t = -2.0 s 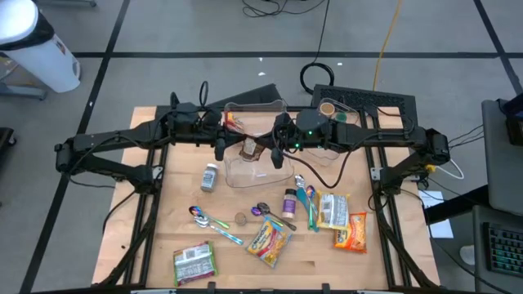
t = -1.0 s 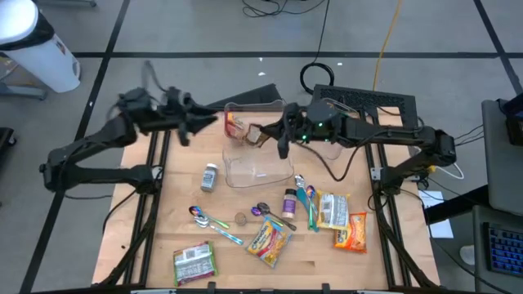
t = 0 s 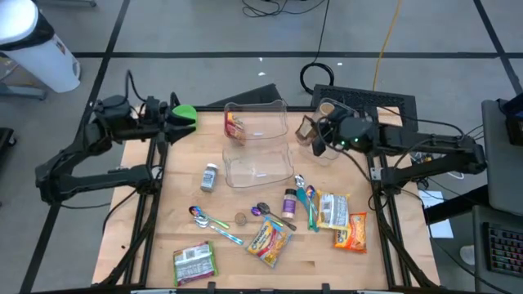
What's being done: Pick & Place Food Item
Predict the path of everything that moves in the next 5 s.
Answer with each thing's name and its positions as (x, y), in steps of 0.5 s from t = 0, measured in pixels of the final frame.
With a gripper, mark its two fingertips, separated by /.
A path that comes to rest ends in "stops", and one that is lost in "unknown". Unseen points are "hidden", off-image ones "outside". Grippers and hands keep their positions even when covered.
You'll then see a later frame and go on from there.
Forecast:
brown spice bottle: (307, 130) (314, 130) (323, 124) (324, 124) (321, 128) (320, 128) (321, 128) stops
robot's left gripper: (198, 122)/(198, 129) (210, 124)/(211, 130) (222, 121)/(224, 127) (224, 122)/(225, 128) (224, 121)/(225, 128) (224, 121)/(225, 127) (224, 121)/(225, 127) (224, 121)/(225, 127) (224, 121)/(225, 127) (224, 121)/(225, 127) (222, 131)/(221, 138)
robot's right gripper: (312, 125)/(312, 125) (319, 125)/(319, 125) (324, 122)/(324, 122) (326, 122)/(326, 122) (320, 123)/(320, 123) (324, 118)/(324, 118) (323, 116)/(323, 116) (324, 118)/(324, 118) (323, 119)/(324, 118) (319, 112)/(324, 111) (315, 97)/(318, 95)

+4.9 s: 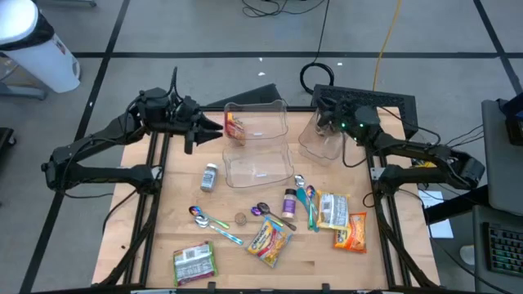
silver spoon with blue patterned handle: (217, 229) (217, 229) (217, 229) (217, 229) (217, 229) (217, 229) (217, 229) (217, 229) (217, 229) (222, 235) (228, 243)
robot's left gripper: (224, 129)/(223, 136) (205, 132)/(202, 139) (192, 148)/(189, 155) (191, 180)/(189, 187) (185, 212)/(185, 218) (191, 219)/(194, 223) (193, 217)/(197, 219) (193, 226)/(199, 227) (194, 224)/(201, 225) (197, 219)/(204, 220) (207, 229)/(208, 229)
robot's right gripper: (316, 98)/(320, 96) (301, 122)/(302, 118) (268, 152)/(269, 145) (246, 179)/(247, 173) (249, 181)/(250, 175) (251, 201)/(252, 194) (265, 223)/(264, 215) (270, 233)/(268, 224) stops

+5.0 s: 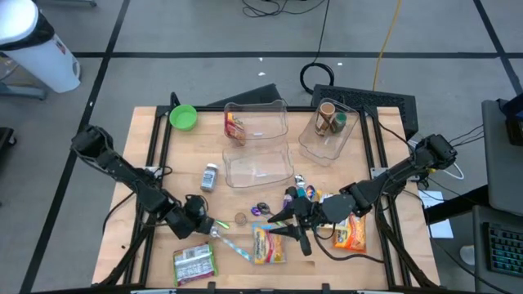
silver spoon with blue patterned handle: (228, 243) (231, 238) (236, 227) (250, 202) (260, 191) (267, 184) (267, 183) (268, 181) (267, 177) (262, 166) (255, 148)
robot's left gripper: (207, 229)/(208, 229) (204, 228)/(204, 228) (221, 206)/(221, 207) (240, 187)/(240, 187) (244, 178)/(244, 178) (249, 171)/(249, 171) (249, 170)/(249, 170) (250, 169)/(251, 170) (257, 163)/(259, 166) (241, 141)/(245, 148) (197, 122)/(198, 131)
robot's right gripper: (269, 231)/(268, 222) (268, 227)/(267, 219) (263, 216)/(262, 207) (262, 210)/(264, 194) (265, 200)/(268, 187) (266, 191)/(270, 180) (267, 184)/(269, 181) (268, 183)/(268, 182) (267, 179)/(268, 178) (263, 173)/(263, 173) (257, 148)/(258, 148)

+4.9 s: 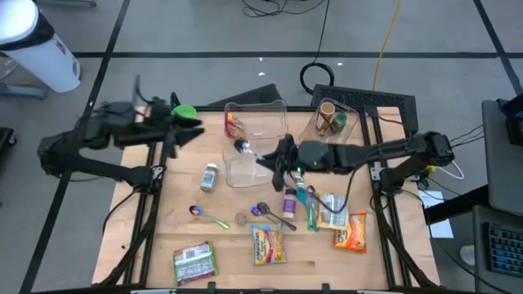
silver spoon with blue patterned handle: (256, 154) (250, 124) (235, 132) (245, 149) (248, 155) (251, 160) (253, 166) stops
robot's left gripper: (202, 122)/(205, 130) (194, 130)/(194, 141) (191, 132)/(190, 143) (191, 131)/(190, 142) (191, 131)/(190, 142) (191, 131)/(190, 142) (191, 133)/(190, 144) (192, 133)/(192, 144) (199, 136)/(199, 147) stops
robot's right gripper: (257, 157)/(258, 156) (253, 124)/(253, 124) (240, 140)/(240, 139) (246, 153)/(247, 152) (249, 161)/(249, 160) (252, 165)/(252, 164) (252, 167)/(253, 166) (255, 166)/(256, 166) (256, 165)/(256, 164) (255, 166)/(256, 164) (248, 164)/(251, 159)

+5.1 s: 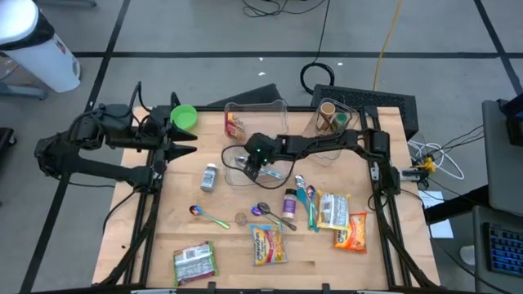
robot's left gripper: (198, 138)/(198, 149) (173, 129)/(169, 141) (179, 144)/(174, 153) (200, 167)/(197, 173) (205, 183)/(208, 188) (203, 207)/(208, 214) (198, 222)/(202, 233) (202, 213)/(201, 225) (203, 209)/(202, 220) stops
robot's right gripper: (245, 162)/(248, 157) (233, 153)/(237, 148) (223, 153)/(226, 144) (224, 159)/(226, 151) (240, 183)/(238, 170) (273, 195)/(271, 182) (292, 188)/(290, 177) (292, 188)/(291, 177) (291, 183)/(291, 173) (291, 180)/(291, 170) (290, 176)/(291, 166)

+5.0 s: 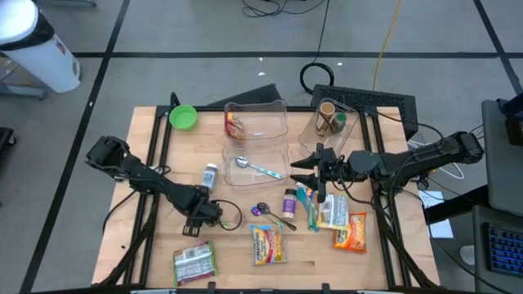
iridescent spoon with green handle: (208, 217) (207, 217) (209, 216) (217, 210) (231, 197) (239, 193) (241, 195) (243, 195) (242, 189) (247, 184) (259, 186)
robot's left gripper: (200, 209)/(199, 218) (196, 216)/(196, 217) (205, 223)/(205, 223) (220, 220)/(221, 220) (231, 206)/(231, 206) (241, 200)/(241, 200) (244, 201)/(244, 201) (244, 199)/(244, 199) (248, 197)/(247, 196) (251, 172)/(247, 173) (249, 123)/(242, 126)
robot's right gripper: (290, 176)/(291, 166) (290, 176)/(291, 165) (290, 172)/(290, 161) (278, 179)/(278, 166) (260, 192)/(259, 181) (255, 184)/(255, 174) (256, 182)/(255, 173) (256, 177)/(256, 177) (258, 177)/(258, 177) (260, 178)/(260, 178) (261, 174)/(261, 174)

